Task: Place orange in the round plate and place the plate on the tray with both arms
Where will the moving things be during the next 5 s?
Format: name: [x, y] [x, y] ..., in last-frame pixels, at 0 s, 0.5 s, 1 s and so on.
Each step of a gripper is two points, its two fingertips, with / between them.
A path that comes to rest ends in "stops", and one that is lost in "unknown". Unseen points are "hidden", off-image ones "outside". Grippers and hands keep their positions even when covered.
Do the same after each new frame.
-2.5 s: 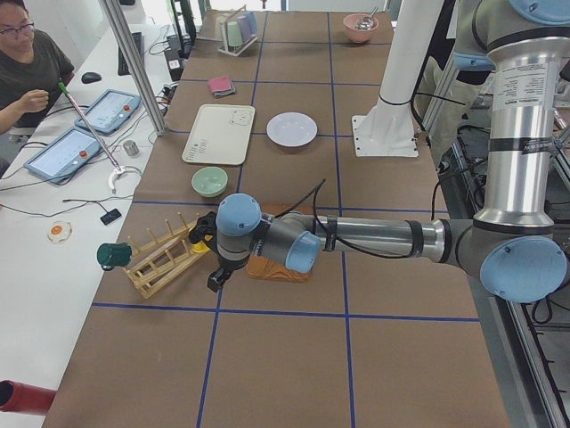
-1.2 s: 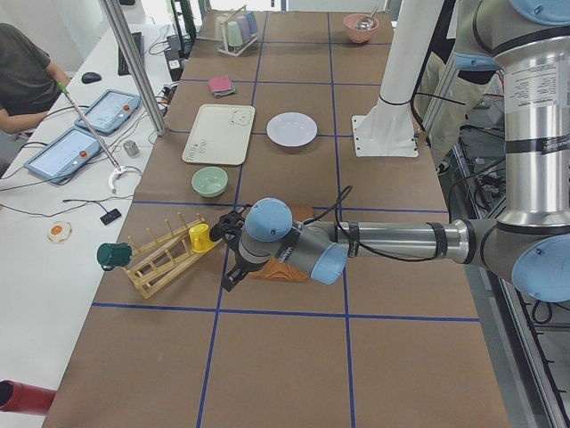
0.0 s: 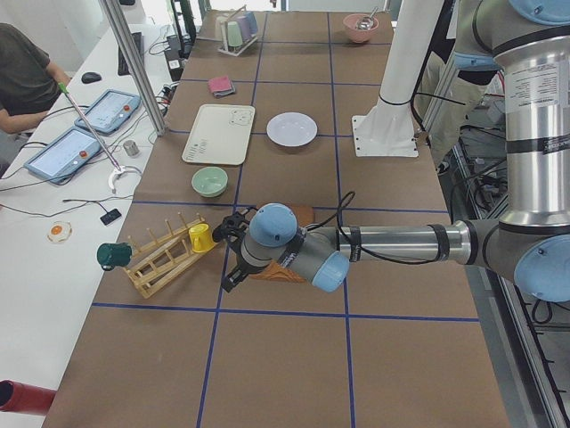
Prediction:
orange: hidden hidden [268, 231] [268, 231] [268, 231] [268, 231] [268, 231] [269, 231] [271, 228] [274, 205] [281, 156]
robot's left gripper: [234, 287]/[257, 265] [233, 275]/[253, 251] [240, 242]/[256, 221] [253, 224]/[267, 205] [261, 230]/[275, 213] [263, 234]/[277, 217] [259, 236]/[272, 219] [259, 239]/[272, 222] [261, 240]/[273, 225] [266, 215]/[276, 201] [273, 157]/[280, 144]
robot's right gripper: [275, 10]/[272, 6] [275, 15]/[271, 10] [276, 18]/[271, 12] [277, 20]/[271, 14] [277, 23]/[272, 17] [278, 24]/[272, 18] [278, 25]/[272, 19] [278, 26]/[272, 20] [278, 28]/[272, 22] [274, 29]/[268, 23] [270, 33]/[265, 27]

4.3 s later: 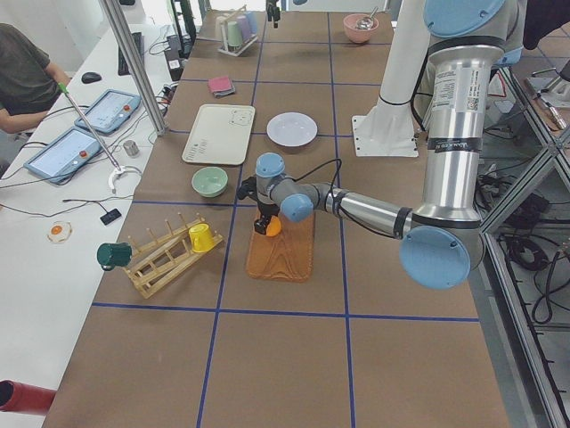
orange: [272, 226] [278, 177] [284, 130] [288, 116] [289, 124] [290, 127] stops
robot's left gripper: [263, 234]/[274, 220] [266, 180]/[275, 166] [280, 138]/[285, 126] [283, 123]/[288, 114] [286, 132]/[290, 123] [286, 134]/[291, 125] [287, 134]/[291, 125] [286, 134]/[292, 123] [286, 136]/[292, 123] [272, 148]/[281, 134] [254, 162]/[265, 147]
robot's right gripper: [276, 28]/[271, 22] [271, 31]/[266, 25] [270, 35]/[263, 29] [271, 38]/[264, 32] [272, 40]/[264, 35] [272, 40]/[264, 35] [272, 41]/[264, 35] [272, 41]/[264, 35] [269, 44]/[263, 39] [271, 65]/[267, 58] [282, 92]/[281, 86]

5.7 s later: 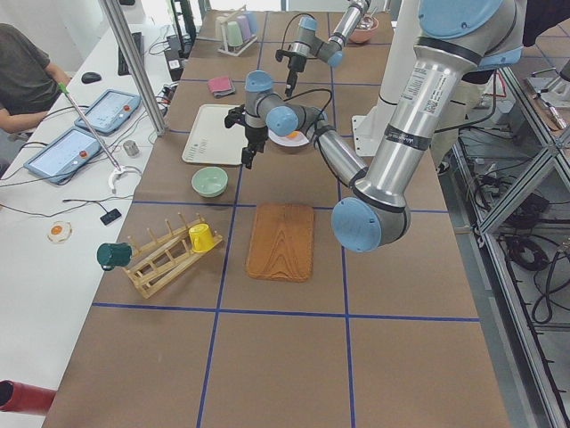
robot's right gripper: [288, 95]/[289, 98] [291, 99]/[293, 104] [297, 106]/[298, 111] [300, 108]/[301, 114] [297, 110]/[300, 115] [296, 111]/[299, 116] [296, 113]/[299, 117] [298, 114]/[300, 118] [299, 116]/[301, 119] [300, 116]/[300, 116] [297, 108]/[298, 109]

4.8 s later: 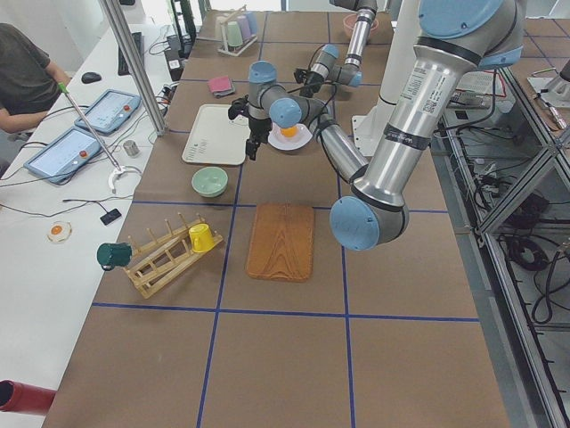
orange: [289, 129] hidden hidden hidden [222, 119] [220, 123] [217, 127] [217, 128] [217, 128] [217, 128] hidden
white round plate: [289, 132] [279, 122] [268, 113] [241, 116] [225, 119] [225, 123] stops
robot's left gripper: [253, 160]/[264, 145] [253, 159]/[264, 144] [253, 159]/[265, 144] [257, 154]/[269, 139] [258, 153]/[269, 138] [258, 153]/[269, 138] [258, 151]/[269, 136] [256, 152]/[268, 138] [246, 155]/[261, 142] [232, 173]/[250, 161] [227, 196]/[247, 182]
robot's right gripper: [298, 111]/[298, 111] [295, 103]/[295, 104] [280, 99]/[280, 100] [250, 105]/[251, 106] [238, 111]/[238, 112] [240, 116]/[241, 117] [249, 105]/[259, 116] [267, 102]/[273, 107] [269, 88]/[266, 84] [266, 57]/[258, 50] [275, 28]/[266, 21]

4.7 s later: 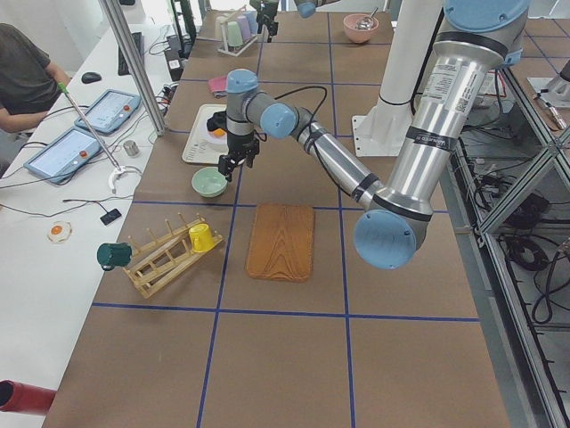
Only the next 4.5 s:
robot's left gripper: [229, 180]/[248, 168] [224, 208]/[244, 191] [223, 226]/[240, 205] [224, 234]/[242, 212] [228, 232]/[244, 208] [228, 226]/[245, 203] stops
robot's right gripper: [269, 44]/[260, 36] [278, 24]/[269, 16] [278, 21]/[270, 14] [276, 14]/[267, 7] stops

